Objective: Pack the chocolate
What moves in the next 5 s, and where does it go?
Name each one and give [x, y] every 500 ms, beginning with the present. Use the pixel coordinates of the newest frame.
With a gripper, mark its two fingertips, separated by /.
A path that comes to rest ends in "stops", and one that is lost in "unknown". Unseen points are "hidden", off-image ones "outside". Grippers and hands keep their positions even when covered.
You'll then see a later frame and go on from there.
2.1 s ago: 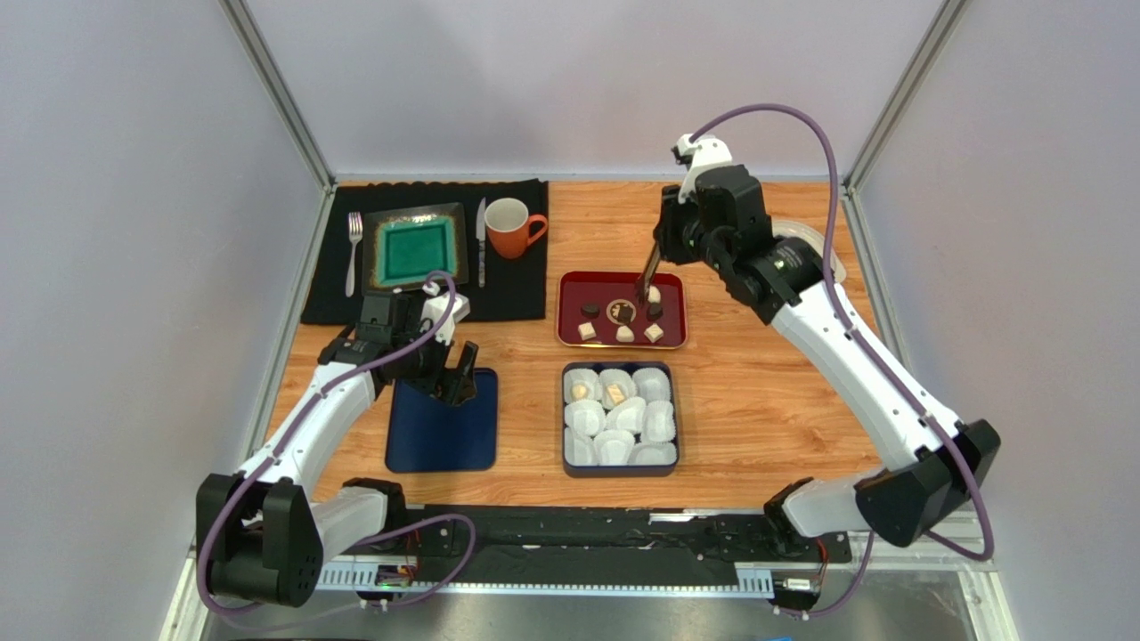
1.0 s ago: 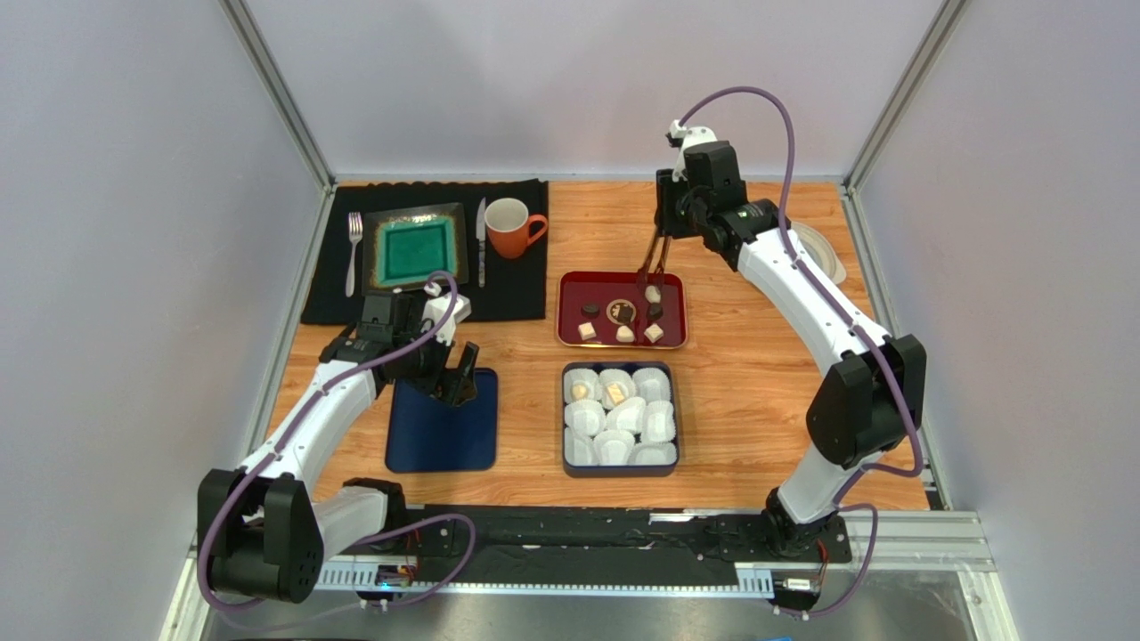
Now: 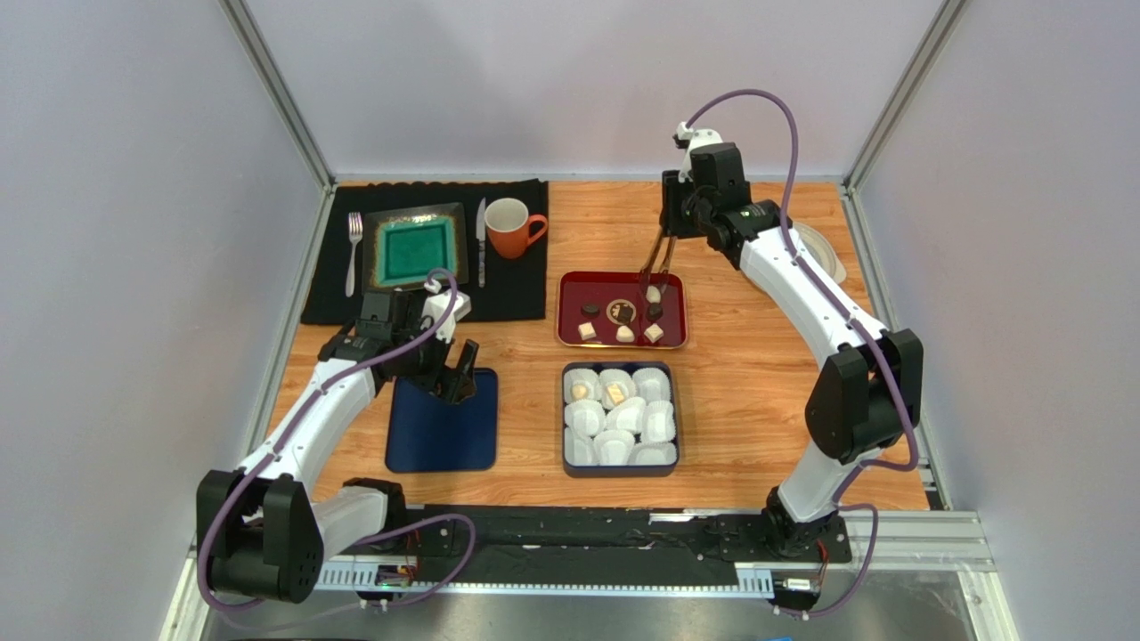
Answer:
metal tongs: [661, 256] [661, 260] [658, 259] [668, 311] [675, 350] [674, 354] [669, 352] [664, 348] [648, 318] [618, 286] [600, 268]
oval white chocolate: [654, 294] [654, 294] [648, 291] [654, 342] [659, 380] [659, 386] [656, 385] [648, 389] stops
robot's right gripper: [664, 220]/[680, 218] [664, 221]/[675, 220] [669, 215]/[681, 214] [672, 283]/[685, 280] [684, 315]/[696, 312] [679, 319]/[691, 317] [673, 316]/[686, 313] [670, 310]/[686, 306] [660, 288]/[677, 284] [618, 248]/[634, 243] [597, 229]/[613, 224]

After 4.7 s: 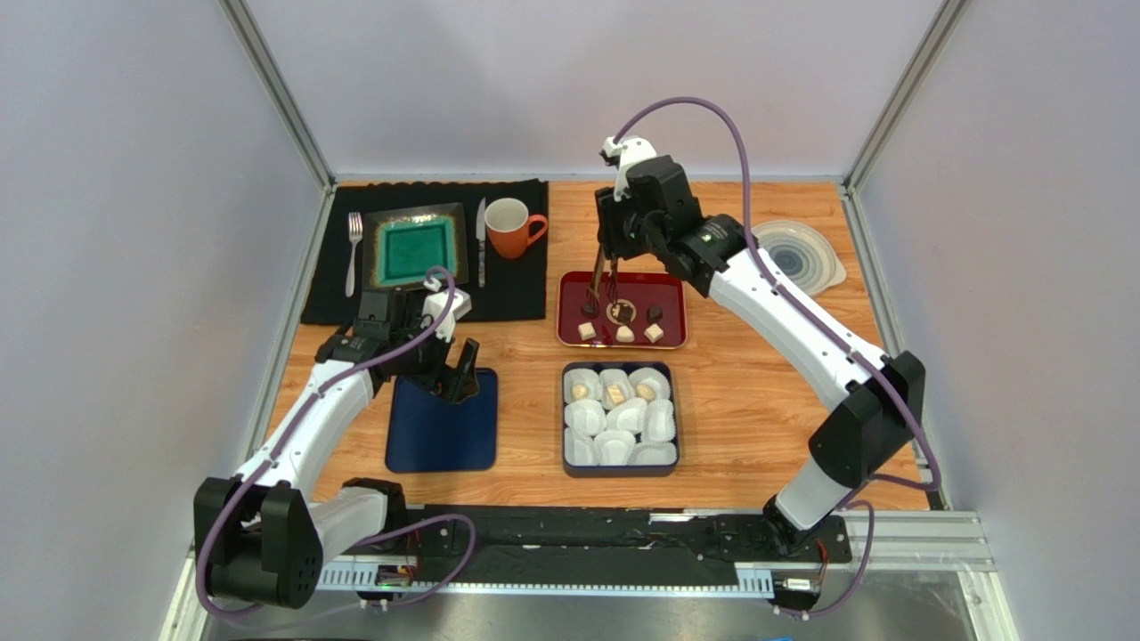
metal tongs: [604, 274] [597, 264] [590, 269] [591, 272] [595, 272] [596, 273] [595, 298] [597, 339] [595, 370] [593, 377] [593, 379]
dark chocolate piece: [590, 310] [590, 310] [590, 310] [590, 310] [593, 308] [594, 311] [585, 327] [591, 374] [591, 407] stops
robot's right gripper: [603, 236]/[619, 231] [594, 228]/[609, 223] [587, 231]/[603, 226] [588, 234]/[604, 230] [594, 235]/[604, 232] [596, 228]/[607, 225] [604, 255]/[615, 250] [600, 317]/[610, 311] [596, 339]/[607, 333] stops

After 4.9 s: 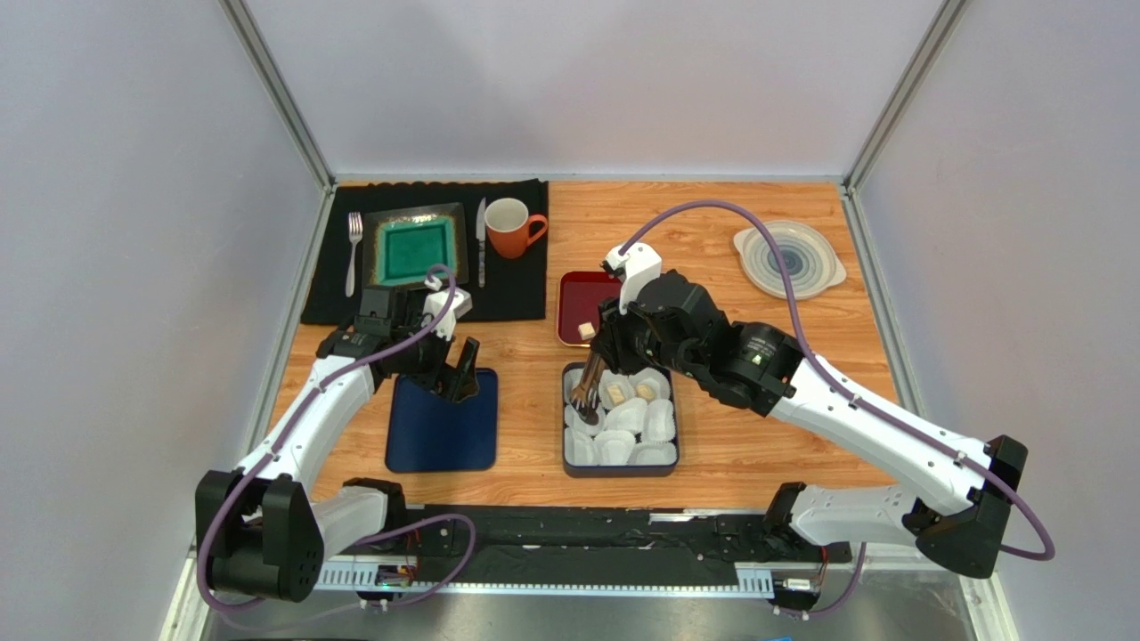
metal tongs: [593, 379] [591, 379] [591, 374] [613, 321] [628, 288] [627, 280] stops
robot's right gripper: [594, 345]/[604, 339] [591, 345]/[602, 339] [591, 344]/[603, 338] [605, 288]/[615, 284] [631, 252]/[641, 249] [625, 242]/[640, 239] [631, 236]/[647, 233] [631, 237]/[649, 234] [628, 243]/[646, 241] stops

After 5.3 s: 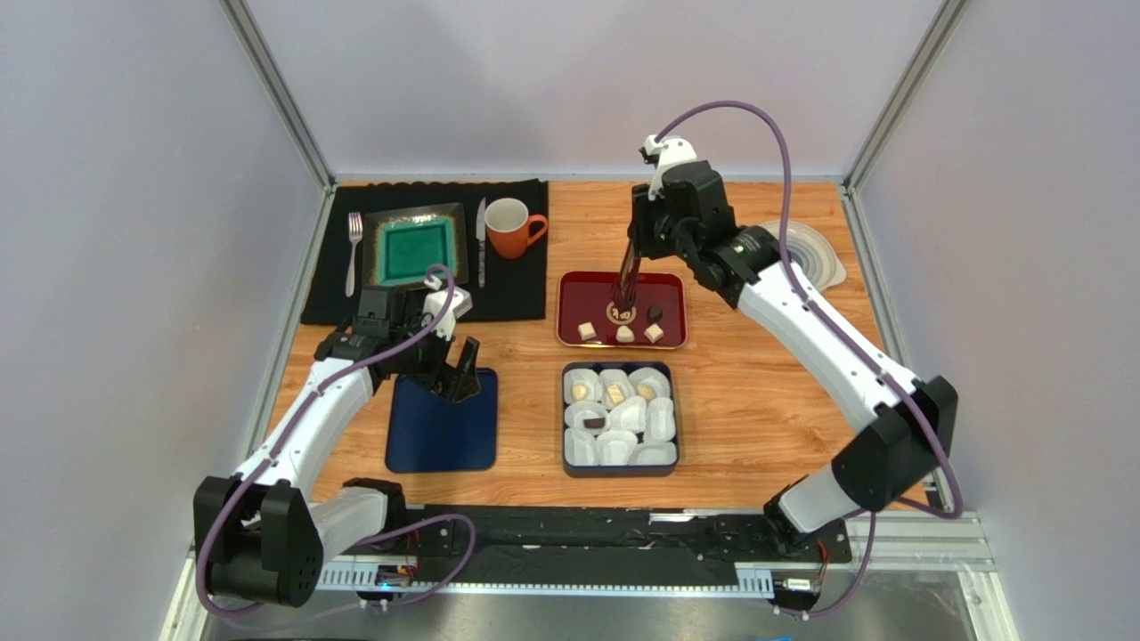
metal tongs: [631, 269] [634, 336] [641, 372] [637, 381] [634, 381] [632, 377] [636, 361] [654, 294] [656, 279] stops
dark chocolate piece: [623, 303] [630, 368] [636, 403] [634, 413] [631, 413] [628, 418] stops
robot's right gripper: [631, 232]/[643, 230] [630, 299]/[642, 294] [641, 333]/[652, 327] [637, 344]/[649, 338] [633, 342]/[644, 336] [631, 341]/[645, 334] [634, 333]/[644, 328] [653, 263]/[663, 260] [656, 236]/[666, 235] [658, 234]/[675, 232] [663, 245]/[681, 244]

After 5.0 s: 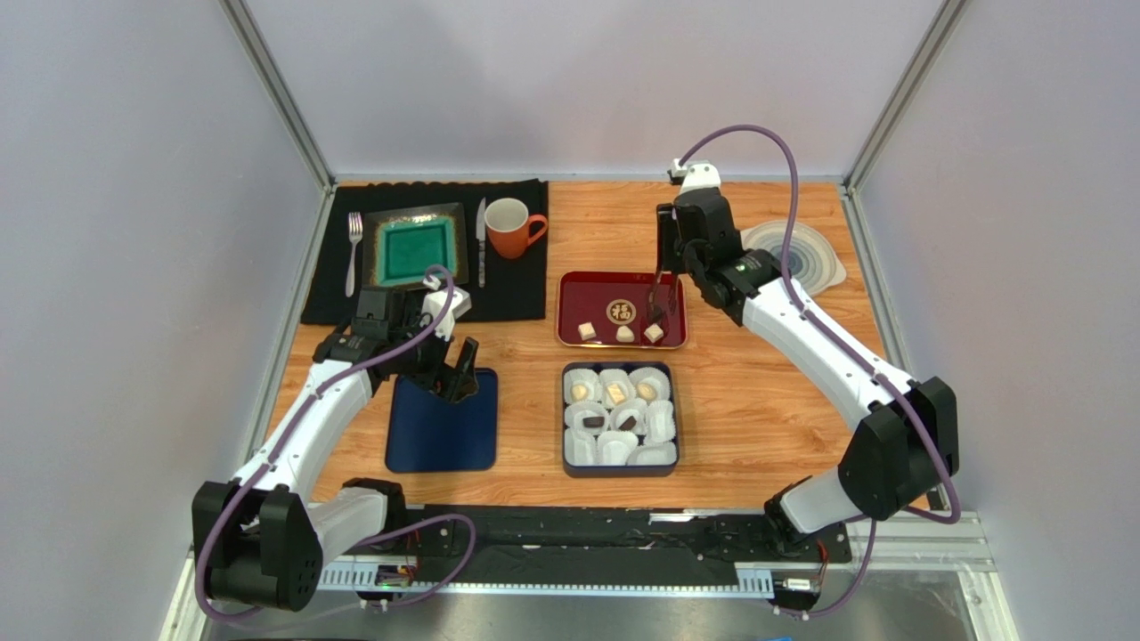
metal tongs: [664, 283] [663, 285] [661, 281] [662, 270] [665, 316] [671, 374] [672, 390] [670, 390] [668, 388] [661, 357] [624, 290]
dark chocolate piece: [654, 313] [654, 313] [655, 312] [653, 300] [653, 344] [659, 405] [663, 422] stops
robot's right gripper: [664, 246]/[682, 244] [660, 250]/[678, 248] [663, 247]/[674, 247] [662, 226]/[674, 225] [671, 277]/[684, 274] [676, 341]/[688, 336] [677, 356]/[689, 351] [671, 350]/[683, 345] [669, 349]/[686, 343] [661, 322]/[678, 316] [620, 253]/[631, 250]

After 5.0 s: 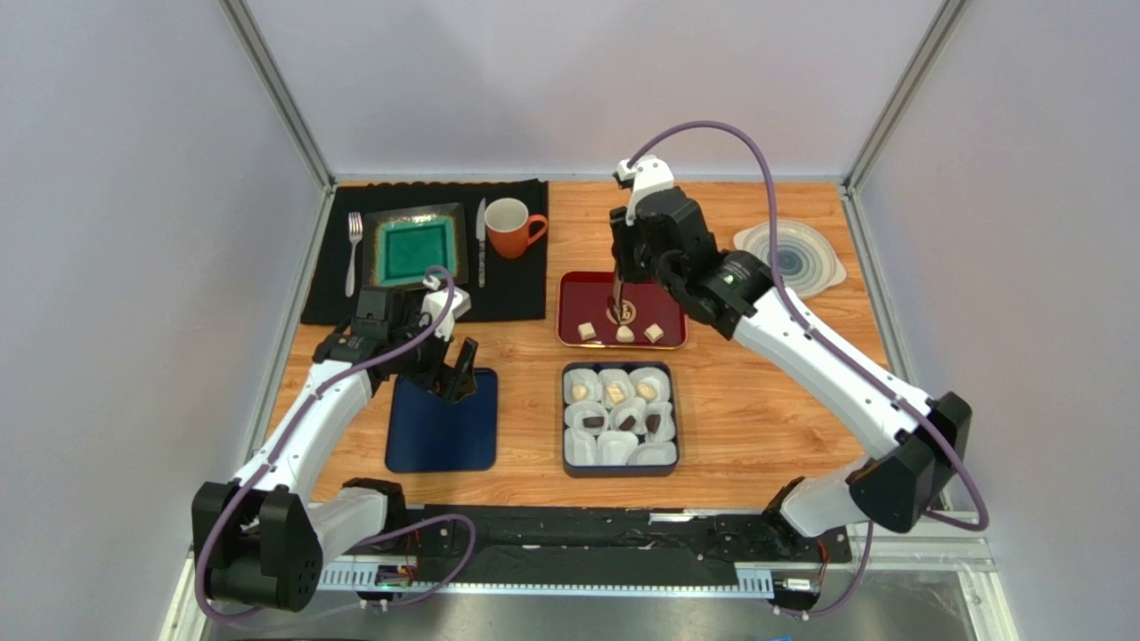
metal tongs: [620, 283] [595, 289] [587, 294] [586, 297] [586, 292] [586, 271] [598, 271] [606, 303] stops
robot's right gripper: [615, 250]/[626, 247] [587, 252]/[605, 246] [580, 254]/[598, 249] [581, 260]/[598, 254] [583, 260]/[595, 257] [585, 240]/[595, 237] [600, 240]/[609, 238] [602, 267]/[615, 263] stops

